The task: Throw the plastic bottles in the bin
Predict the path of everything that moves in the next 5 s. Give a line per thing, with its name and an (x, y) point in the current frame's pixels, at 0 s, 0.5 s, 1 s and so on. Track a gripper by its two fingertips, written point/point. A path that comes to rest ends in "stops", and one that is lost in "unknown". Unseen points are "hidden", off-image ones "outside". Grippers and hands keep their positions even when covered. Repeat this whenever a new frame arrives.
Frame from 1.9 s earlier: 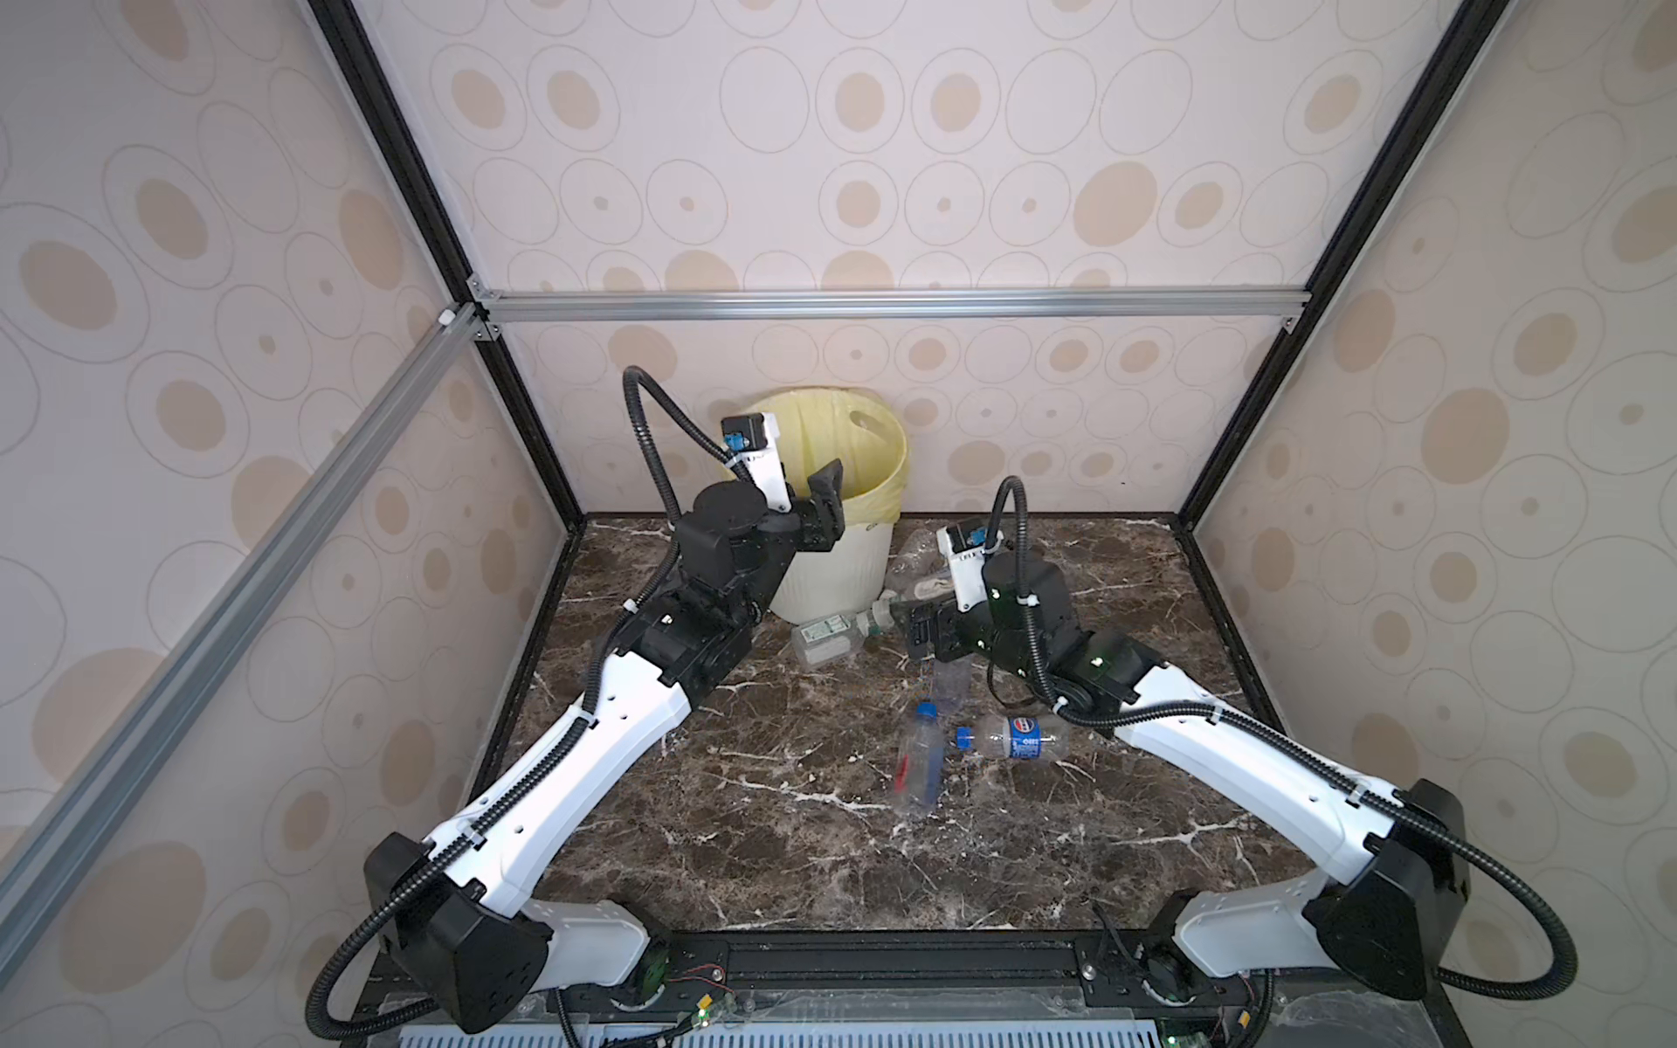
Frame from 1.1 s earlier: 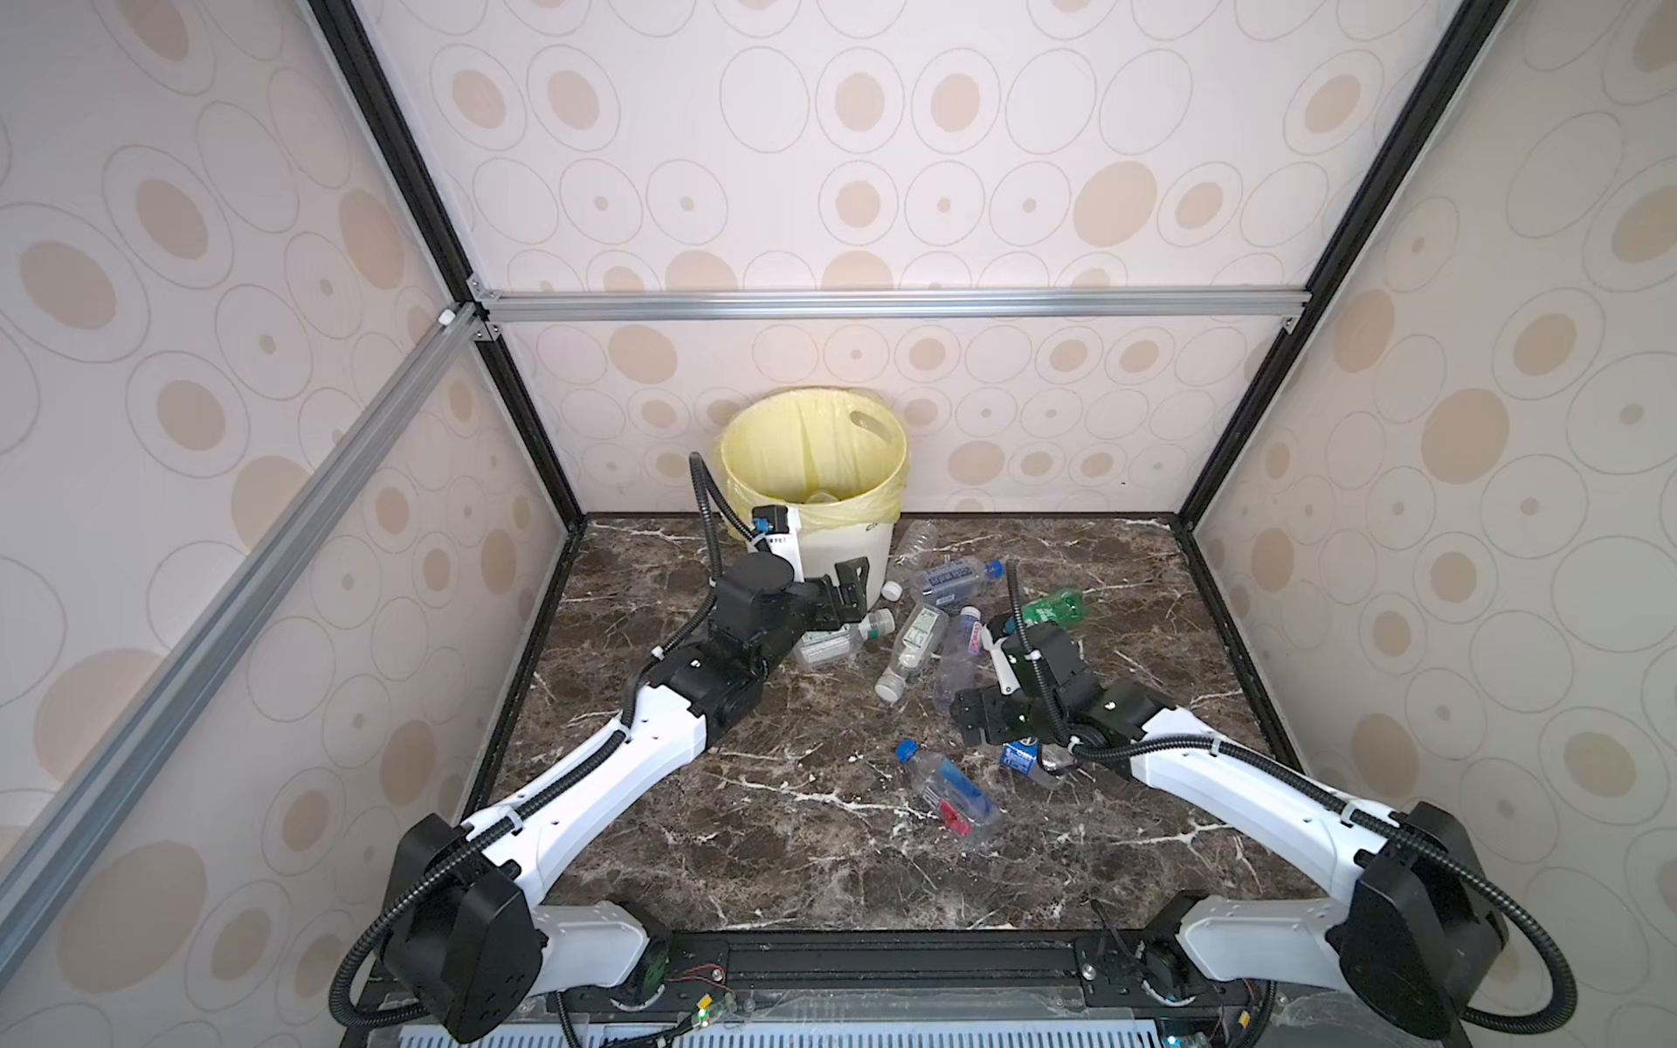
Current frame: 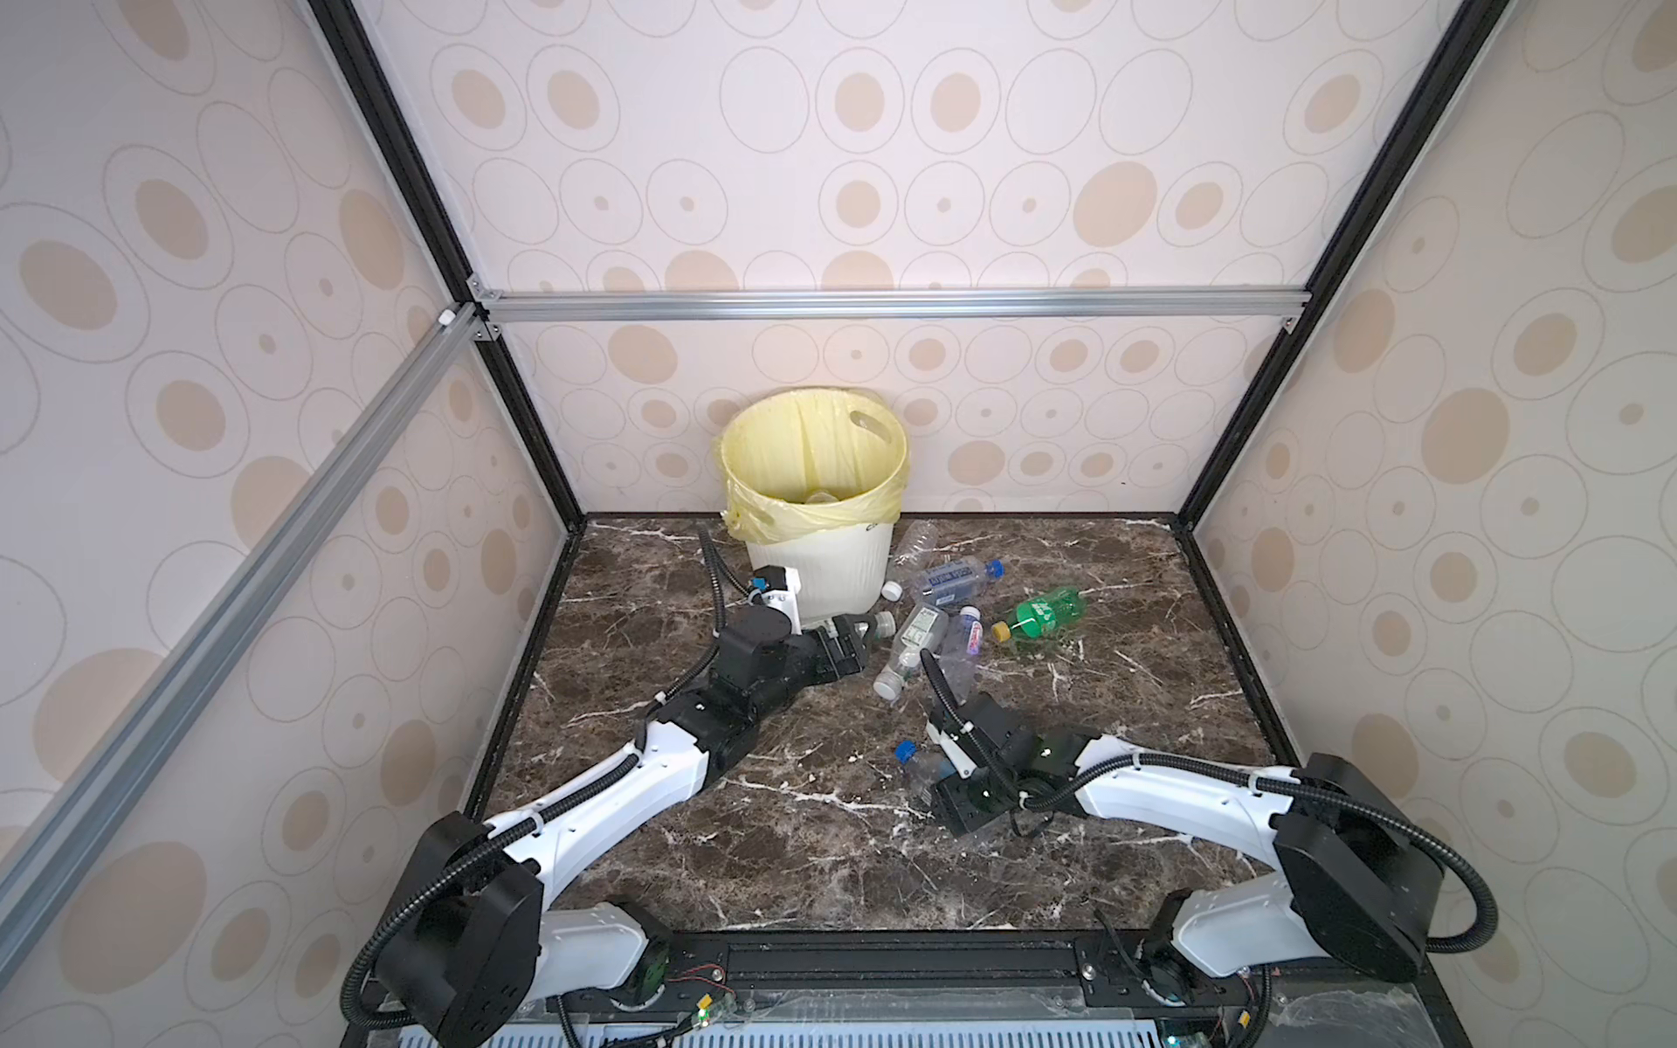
blue-capped bottle with red flower label: (949, 789) (940, 766) (922, 717) (904, 668) (898, 656) (897, 659) (891, 662) (864, 618) (824, 529) (797, 407) (804, 401)
left gripper: (854, 618)/(862, 665) (851, 624)/(858, 670) (859, 626)/(863, 666) (867, 629)/(867, 663) (880, 635)/(879, 663) (886, 638)/(882, 665) (887, 641)/(880, 662) (867, 598)/(859, 624) (835, 510)/(828, 551) (809, 386)/(805, 445) (821, 386)/(824, 438)
right gripper: (954, 831)/(930, 786) (948, 809)/(926, 775) (931, 765)/(907, 731) (914, 720)/(888, 686) (907, 709)/(880, 677) (907, 714)/(880, 680) (903, 723)/(876, 687) (904, 728)/(874, 689) (904, 718)/(872, 676) (893, 674)/(859, 631) (891, 658)/(859, 608)

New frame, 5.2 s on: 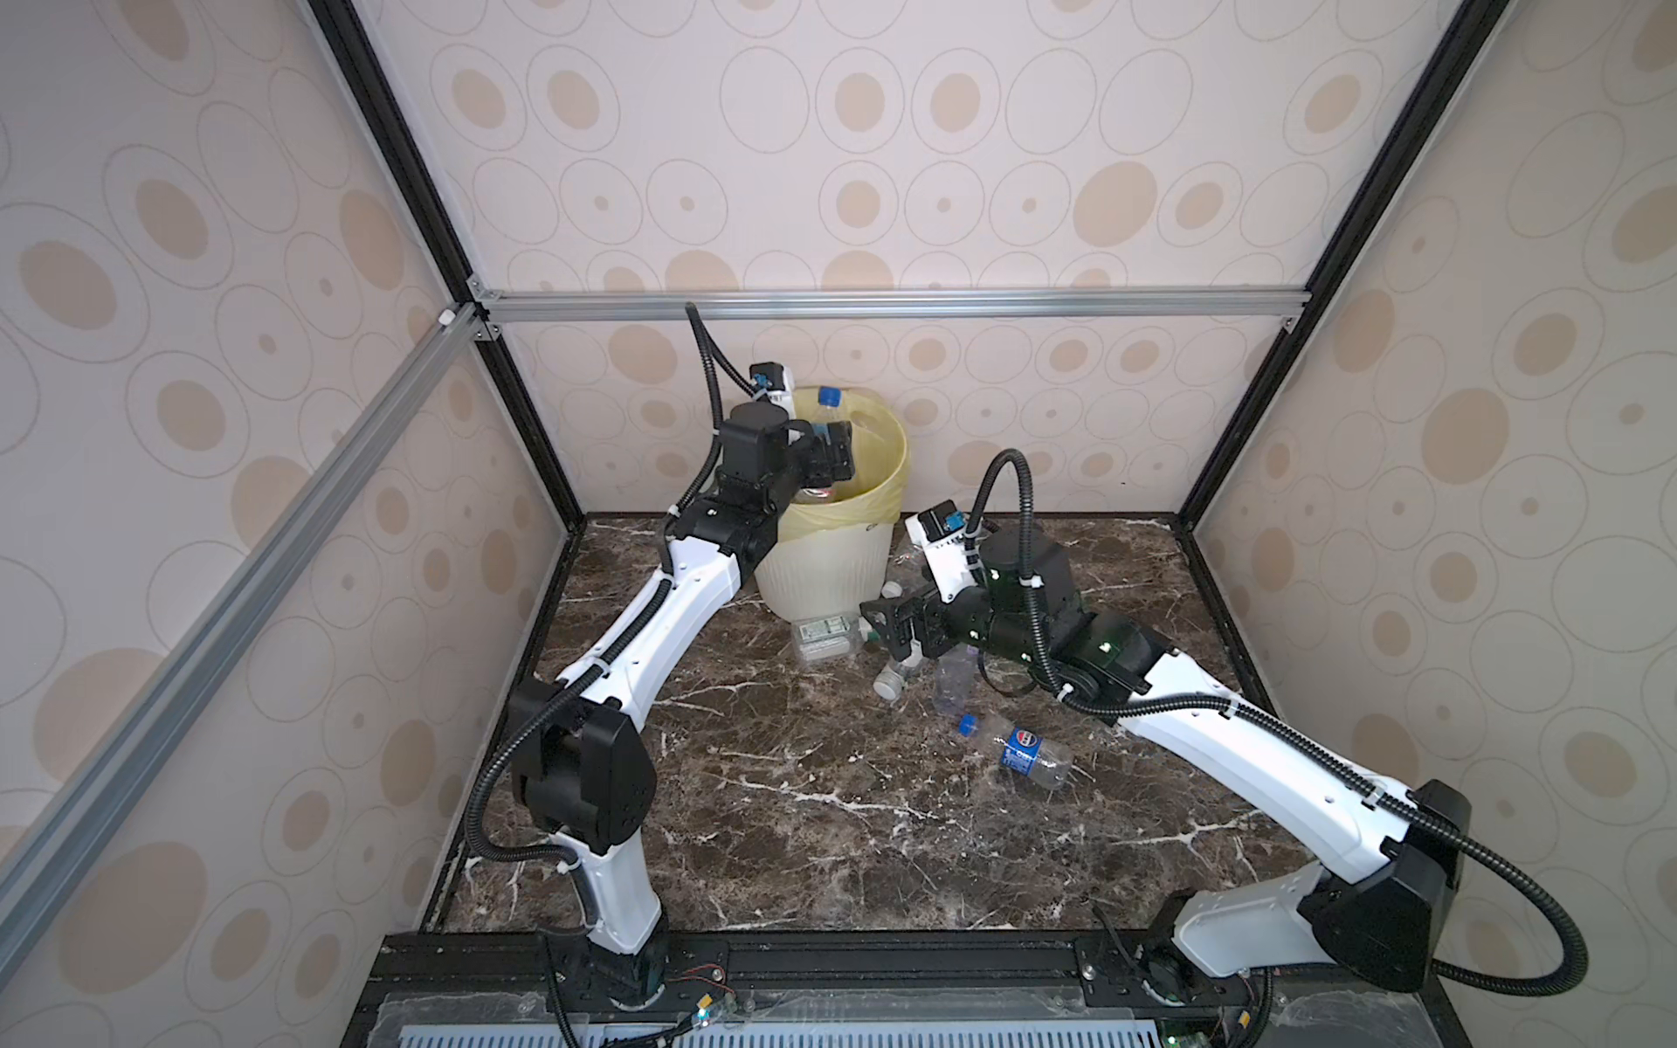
blue-capped bottle with red flower label: (820, 448) (807, 490) stops
Pepsi bottle with blue label: (1022, 752) (1022, 752) (1022, 752) (1022, 752) (1021, 752) (1020, 752) (1015, 752) (995, 731) (963, 701) (940, 696) (927, 705)
left gripper: (849, 424)/(852, 469) (823, 401)/(825, 464) (833, 506)/(828, 555) (875, 599)/(872, 651) (891, 621)/(885, 671) (906, 638)/(895, 686) (912, 648)/(897, 694) (906, 652)/(896, 696) (915, 661)/(900, 701) (909, 657)/(895, 698) (917, 645)/(898, 685)
right gripper: (891, 658)/(859, 608) (894, 660)/(859, 610) (925, 694)/(896, 647) (982, 739)/(967, 696) (993, 761)/(981, 719) (1000, 783)/(990, 741) (1000, 793)/(987, 753) (988, 771)/(975, 732) (966, 744)/(951, 705) (951, 747)/(933, 710) (940, 756)/(914, 724)

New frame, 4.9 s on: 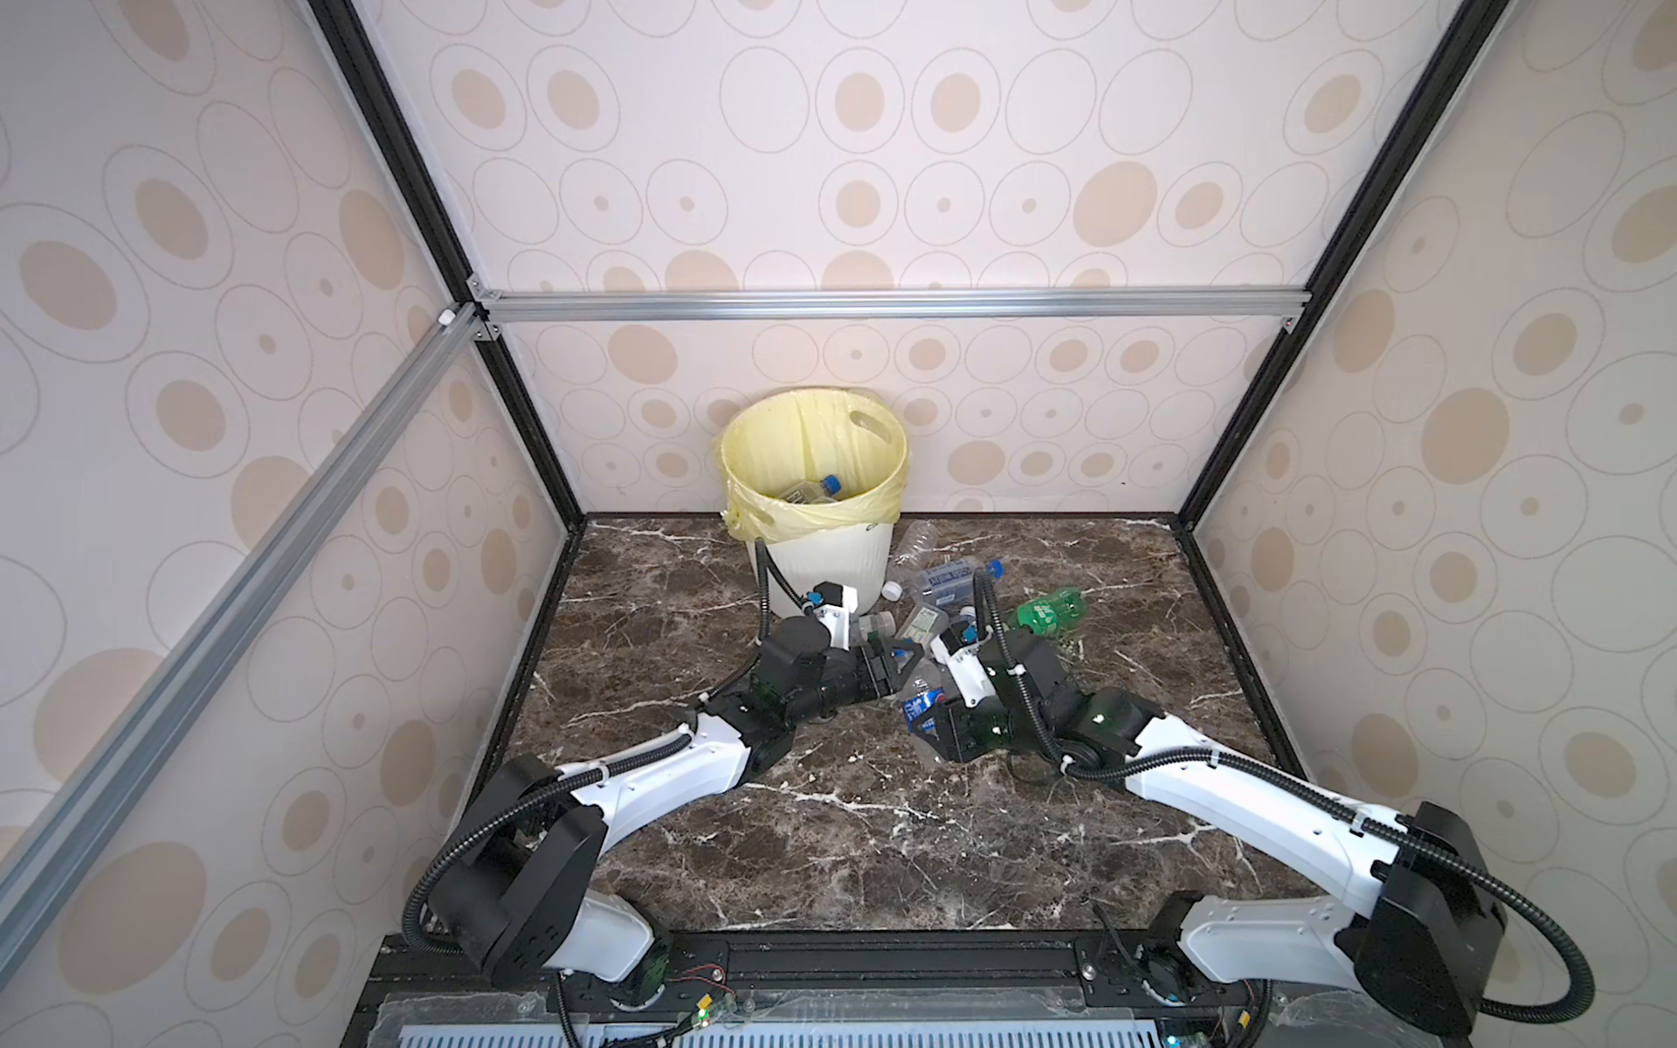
Pepsi bottle with blue label: (928, 705) (923, 705) (918, 705) (884, 641) (842, 561) (825, 462) (811, 462) (799, 480) stops
left gripper: (917, 645)/(899, 686) (915, 645)/(898, 682) (912, 645)/(896, 677) (870, 577)/(856, 613) (818, 492)/(806, 534) (793, 388)/(784, 434) (799, 367)/(802, 408) (802, 381)/(808, 424) (816, 443)/(805, 500) (862, 554)/(845, 605) (867, 623)/(856, 666)
right gripper: (941, 755)/(914, 723) (939, 762)/(911, 728) (938, 769)/(907, 733) (927, 736)/(896, 695) (912, 693)/(883, 648) (901, 635)/(874, 582) (906, 624)/(880, 569) (913, 632)/(888, 578) (928, 655)/(911, 604) (949, 686)/(943, 640) (940, 709)/(937, 665)

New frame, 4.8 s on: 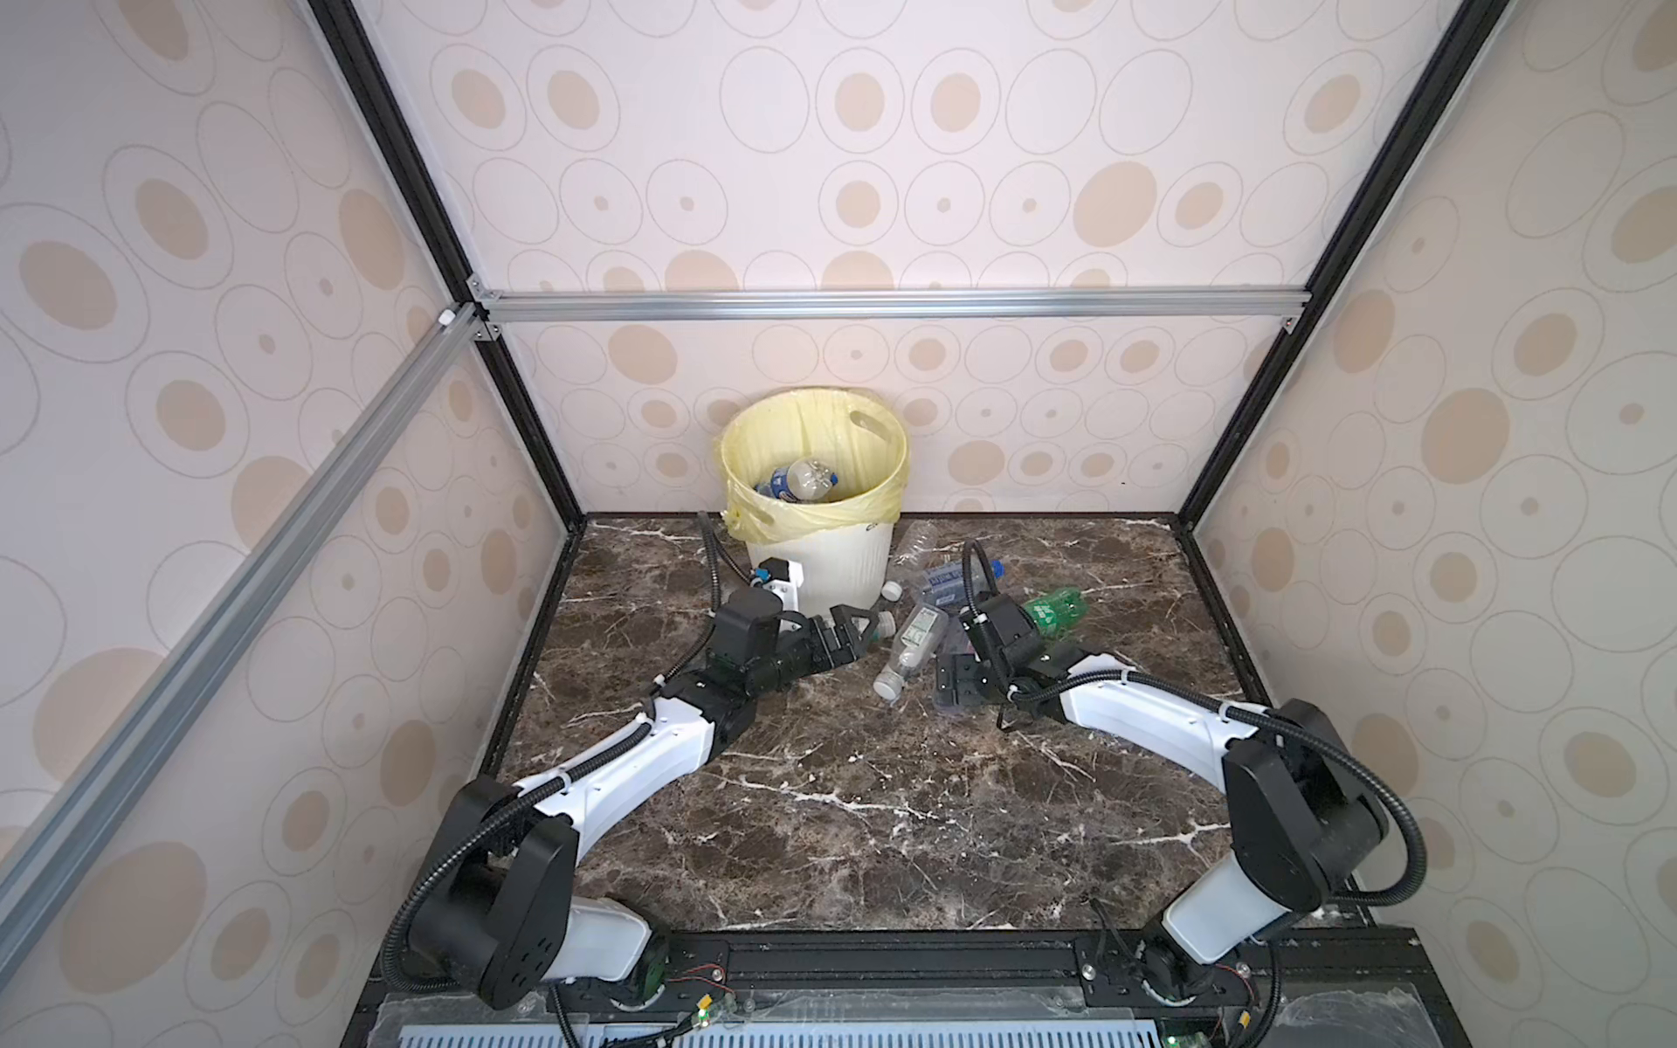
clear white-capped bottle with purple label: (956, 663) (956, 663) (959, 663) (967, 658) (922, 652) (901, 650) (894, 650) (888, 650) (842, 618) (796, 511) (799, 427)
left gripper: (875, 613)/(857, 658) (854, 637)/(854, 679) (859, 642)/(859, 684) (865, 647)/(862, 692) (880, 645)/(870, 686) (904, 631)/(878, 671) (904, 626)/(883, 658) (896, 626)/(878, 658) (853, 589)/(835, 627) (811, 480)/(799, 527) (808, 367)/(808, 416)
right gripper: (941, 705)/(938, 660) (938, 715)/(935, 673) (943, 715)/(941, 679) (959, 726)/(956, 684) (941, 734)/(917, 700) (933, 739)/(899, 705) (928, 744)/(891, 707) (920, 749)/(883, 713) (925, 727)/(892, 682) (923, 675)/(894, 624) (919, 652)/(887, 597)

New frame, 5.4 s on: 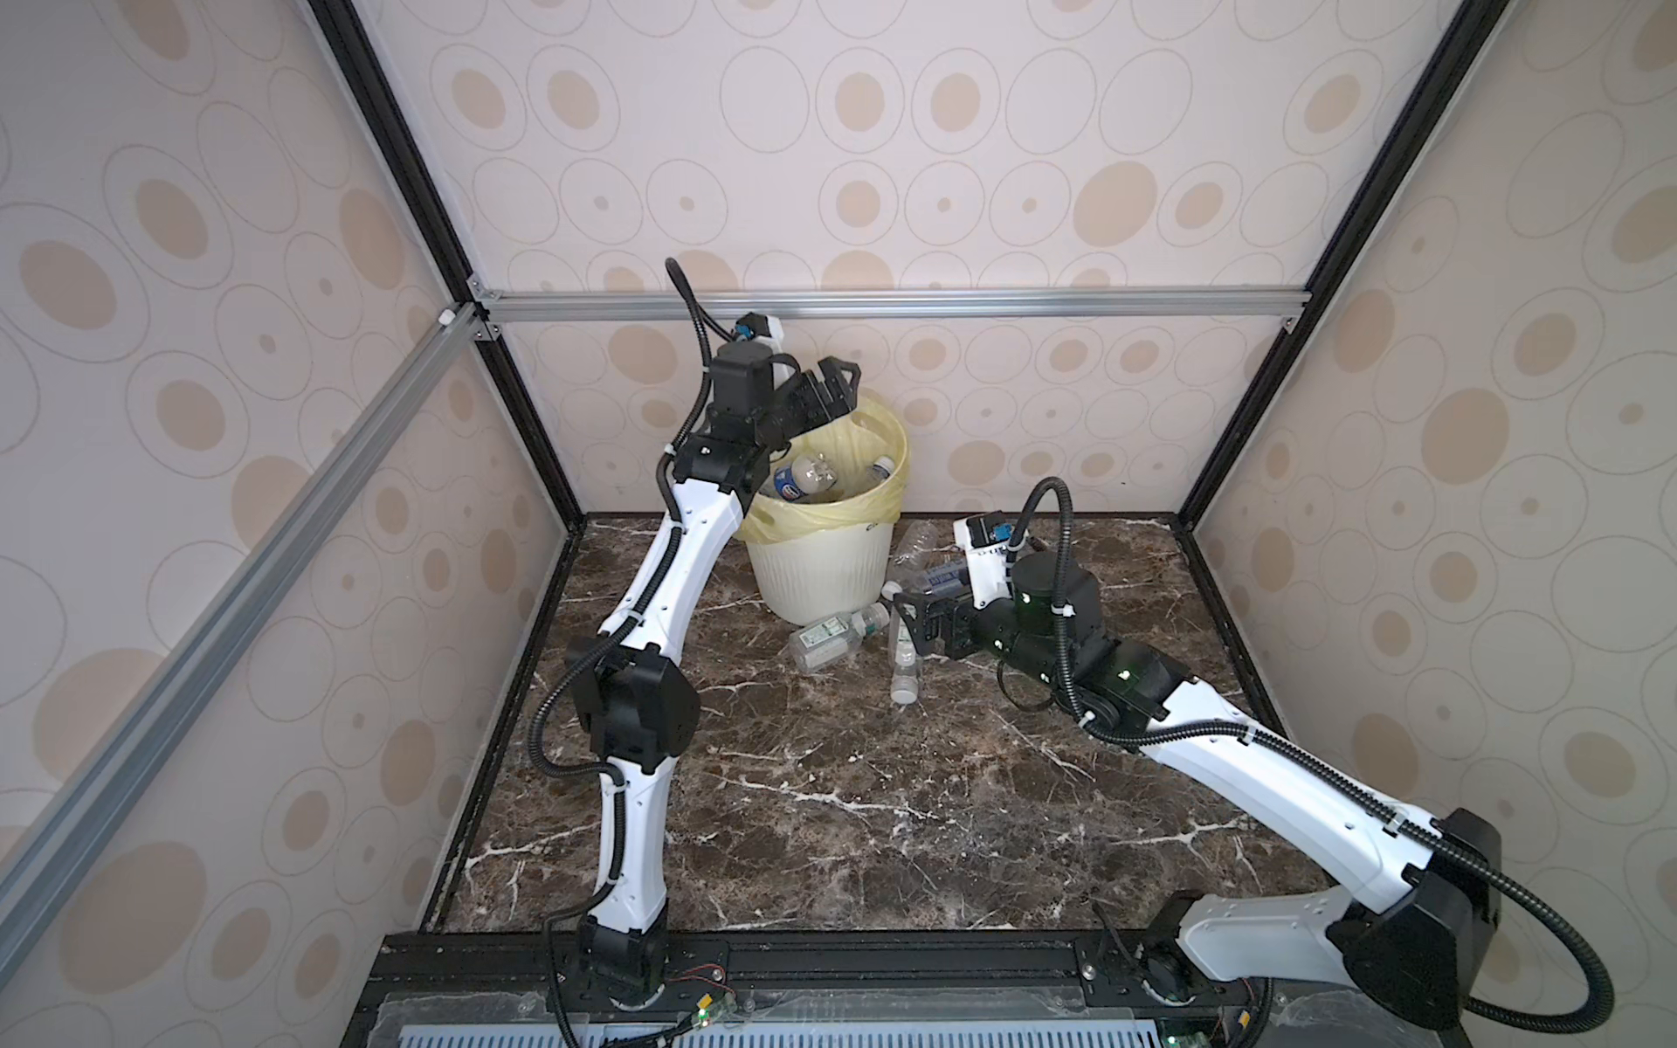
slim bottle with white label: (907, 650) (907, 650) (907, 650) (907, 650) (907, 650) (907, 650) (908, 650) (916, 652) (906, 648) (889, 648) (873, 654)
left gripper: (838, 362)/(857, 396) (825, 359)/(815, 419) (844, 487)/(831, 534) (842, 586)/(823, 627) (841, 631)/(820, 668) (841, 635)/(818, 672) (841, 638)/(818, 675) (841, 641)/(818, 678) (851, 642)/(827, 680) (863, 636)/(838, 674) (868, 628)/(844, 663)
right gripper: (922, 652)/(891, 597) (925, 655)/(896, 603) (928, 663)/(917, 616) (906, 700)/(901, 657) (888, 705)/(888, 663) (883, 696)/(888, 656) (886, 696)/(894, 658) (906, 712)/(909, 675) (914, 720)/(904, 687) (912, 727)/(889, 695) (904, 733)/(874, 702)

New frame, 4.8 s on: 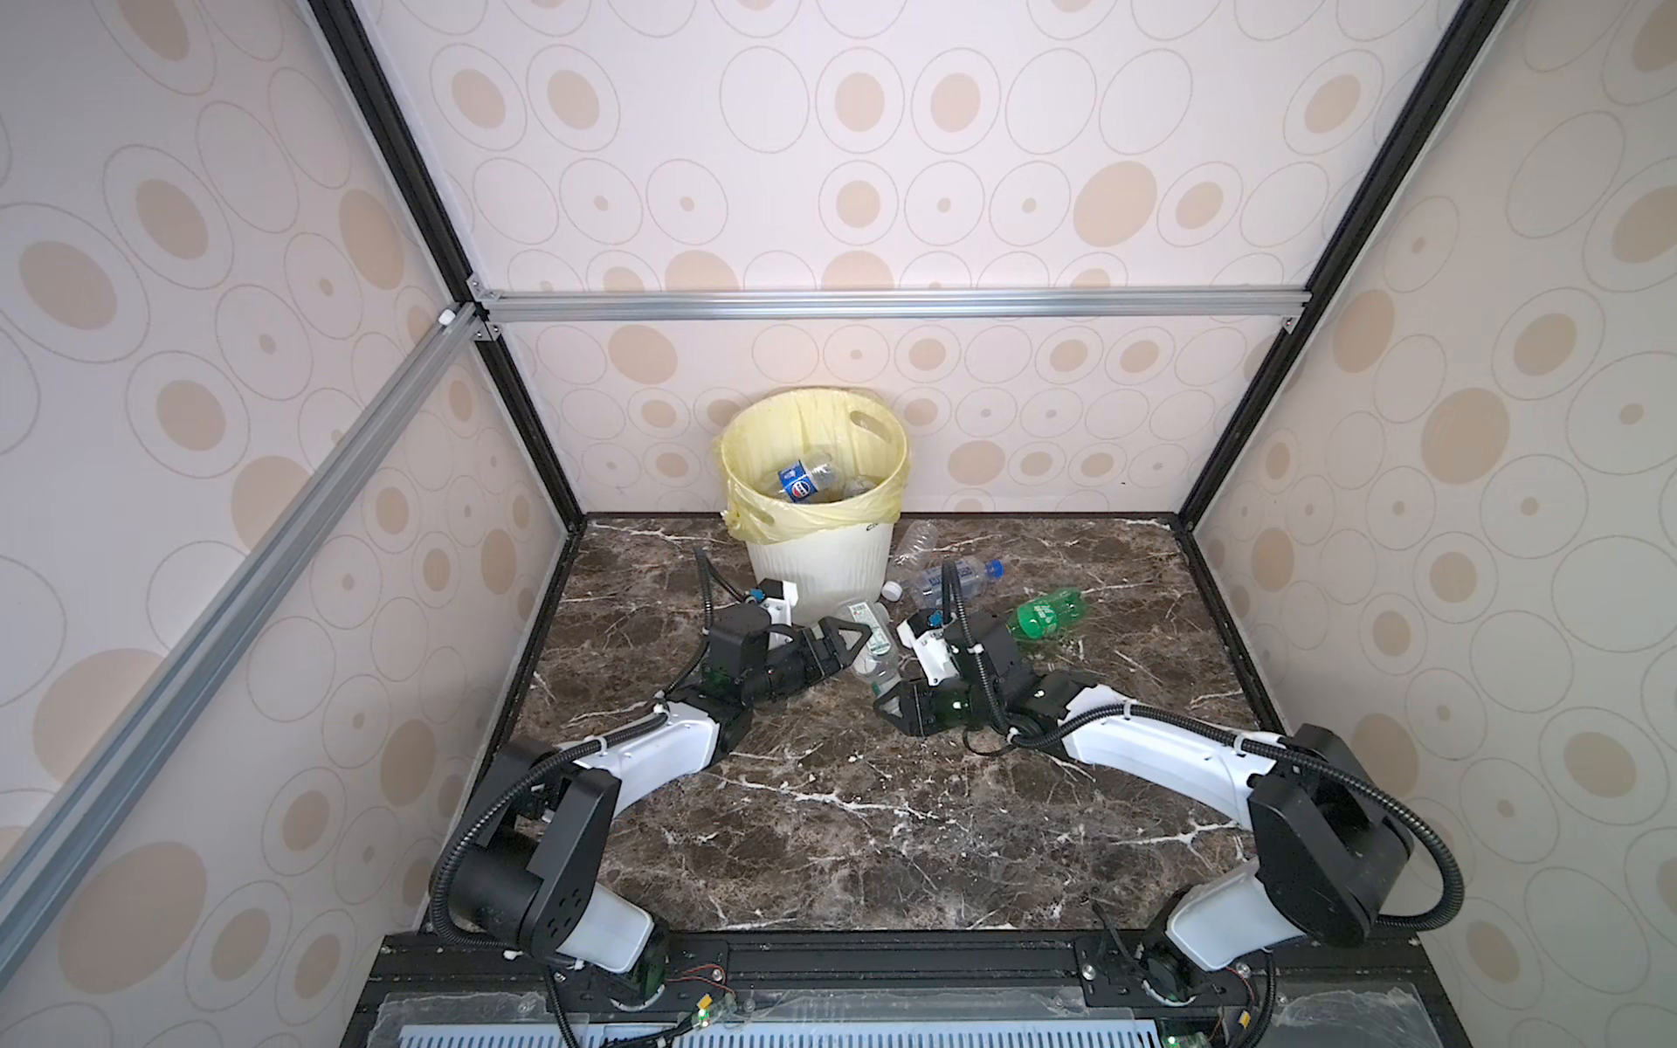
slim bottle with white label: (878, 652) (867, 656) (850, 647) (831, 592) (810, 476) (806, 420) (829, 460) (831, 470) stops
left gripper: (870, 629)/(844, 665) (866, 627)/(844, 660) (850, 611)/(831, 644) (832, 553)/(816, 591) (820, 436)/(808, 486) (813, 365)/(813, 414) (842, 405)/(849, 443) (885, 474)/(877, 516) (928, 542)/(904, 589) (944, 577)/(922, 621) (960, 612)/(939, 653)
right gripper: (907, 731)/(878, 700) (901, 736)/(869, 705) (906, 723)/(871, 685) (918, 680)/(882, 630) (916, 618)/(883, 560) (914, 578)/(889, 524) (941, 577)/(930, 529) (980, 586)/(983, 541) (1019, 595)/(1035, 553) (1018, 602)/(1050, 590) (1017, 610)/(1066, 627)

